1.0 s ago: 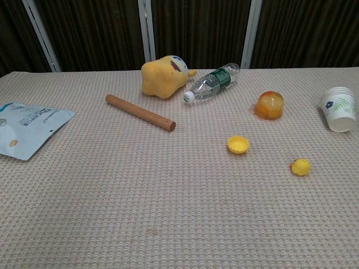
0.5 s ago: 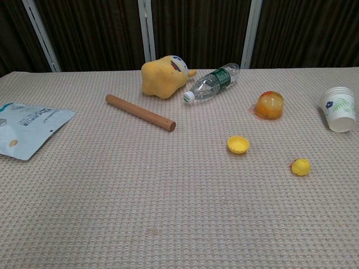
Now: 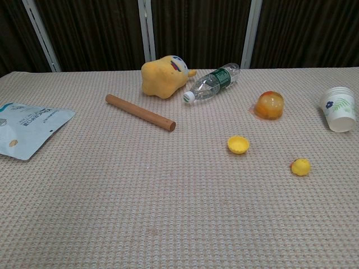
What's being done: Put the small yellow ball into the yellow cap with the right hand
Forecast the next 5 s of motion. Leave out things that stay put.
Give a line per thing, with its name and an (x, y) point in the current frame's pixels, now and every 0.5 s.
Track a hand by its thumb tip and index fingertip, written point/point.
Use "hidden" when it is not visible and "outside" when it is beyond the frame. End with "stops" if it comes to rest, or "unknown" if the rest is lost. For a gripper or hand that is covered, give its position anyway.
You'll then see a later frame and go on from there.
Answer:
small yellow ball: (301, 167) (301, 167) (301, 167) (301, 167) (301, 167) (301, 167) (301, 167) (301, 167) (302, 166) (300, 162) (280, 152)
right robot hand: outside outside (358, 149)/(355, 109) (320, 167)/(306, 132) (300, 169)/(291, 143) (291, 168)/(285, 148) (292, 172)/(286, 153) (296, 175)/(289, 157) (300, 175)/(295, 159) (298, 171)/(294, 154) (278, 161)/(273, 144)

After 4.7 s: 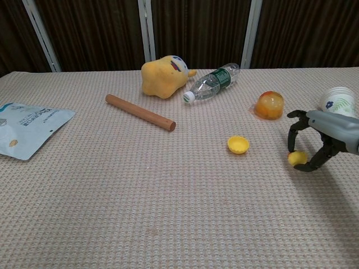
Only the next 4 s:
small yellow ball: (297, 159) (268, 148) (244, 140) (235, 140) (238, 143) stops
right robot hand: (296, 167)/(291, 151) (267, 157)/(261, 140) (243, 149)/(237, 133) (234, 148)/(228, 133) (236, 151)/(231, 136) (235, 150)/(227, 132) (257, 146)/(236, 107) (287, 134)/(256, 79) outside

